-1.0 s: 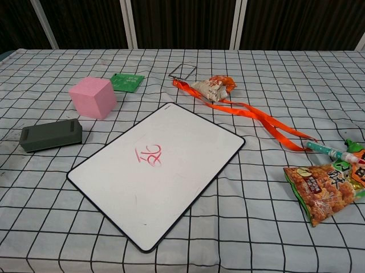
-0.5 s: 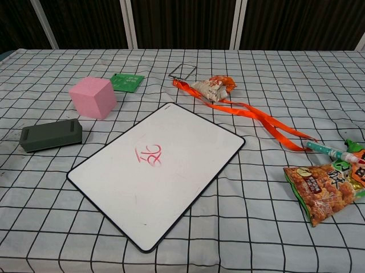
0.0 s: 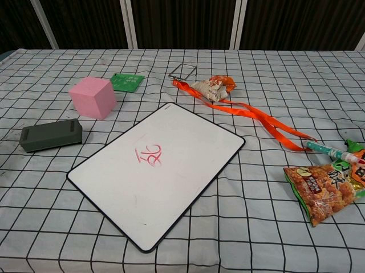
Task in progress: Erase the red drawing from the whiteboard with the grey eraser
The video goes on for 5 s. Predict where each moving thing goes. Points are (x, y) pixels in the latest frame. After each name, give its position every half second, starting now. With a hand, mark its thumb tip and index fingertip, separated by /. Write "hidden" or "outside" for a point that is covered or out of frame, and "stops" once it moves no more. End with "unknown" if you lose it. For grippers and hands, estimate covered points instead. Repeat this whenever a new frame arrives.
grey eraser: (51, 135) (51, 135) (51, 135) (51, 135) (51, 135) (51, 135) (55, 131) (75, 110) (119, 100) (149, 125) (153, 140)
five-fingered robot hand: outside outside (0, 134)/(8, 92) (15, 150)/(27, 110) (34, 150)/(43, 118) (42, 148)/(47, 124) (44, 145)/(49, 121) (61, 125)/(69, 99) (104, 114)/(114, 87) (136, 136)/(145, 112) (138, 151)/(149, 127)

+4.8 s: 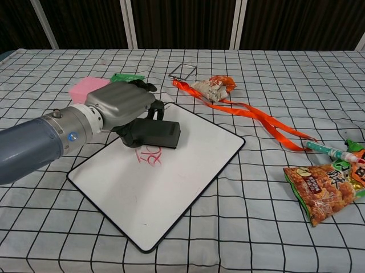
grey eraser: (153, 133) (153, 150) (154, 162) (156, 151) (157, 133) (161, 114) (103, 92) (53, 91) (32, 120) (34, 127) (34, 127)
five-fingered robot hand: (139, 144)/(149, 121) (138, 160)/(150, 135) (138, 172)/(152, 147) (141, 162)/(153, 137) (144, 145)/(154, 120) (147, 126)/(158, 102) (89, 104)/(102, 79) (39, 103)/(52, 78) (20, 131)/(33, 108) (20, 138)/(47, 97) outside

